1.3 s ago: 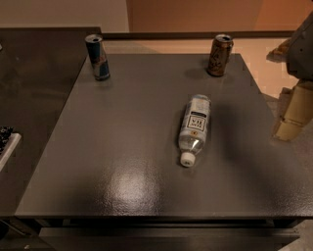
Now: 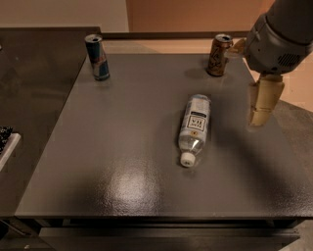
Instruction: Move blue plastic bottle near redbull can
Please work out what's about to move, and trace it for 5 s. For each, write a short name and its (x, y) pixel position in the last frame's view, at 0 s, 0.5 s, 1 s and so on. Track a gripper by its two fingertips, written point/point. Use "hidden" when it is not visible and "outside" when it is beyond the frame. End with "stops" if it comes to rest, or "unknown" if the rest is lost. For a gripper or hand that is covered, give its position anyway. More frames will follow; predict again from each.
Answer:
clear plastic bottle with white cap: (195, 127) (195, 127) (195, 127) (195, 127) (195, 127) (195, 127) (195, 127) (194, 126) (193, 119) (185, 105) (173, 90)
robot gripper: (225, 54)/(254, 126) (205, 67)/(245, 134) (184, 80)/(235, 142) (173, 89)/(238, 142) (163, 100)/(237, 144) (160, 111)/(232, 146) (161, 121)/(224, 148) (172, 127)/(211, 143) (174, 123)/(205, 137) (168, 107)/(196, 123) (157, 90)/(182, 108)

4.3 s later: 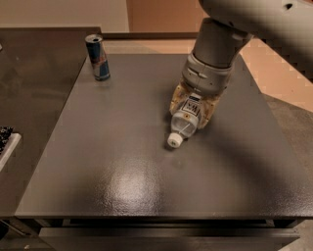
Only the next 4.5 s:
clear plastic bottle with white cap: (189, 110) (177, 95) (166, 86) (154, 80) (143, 74) (133, 70) (129, 72) (126, 73) (123, 74) (122, 76)
robot gripper: (171, 113)/(200, 128) (161, 96)/(187, 113) (149, 85)/(174, 103) (137, 78)/(161, 95) (126, 71)/(148, 87) (117, 67)/(137, 83) (112, 69)/(133, 84) (110, 71)/(130, 86) (102, 66)/(132, 89) (96, 62)/(136, 92)

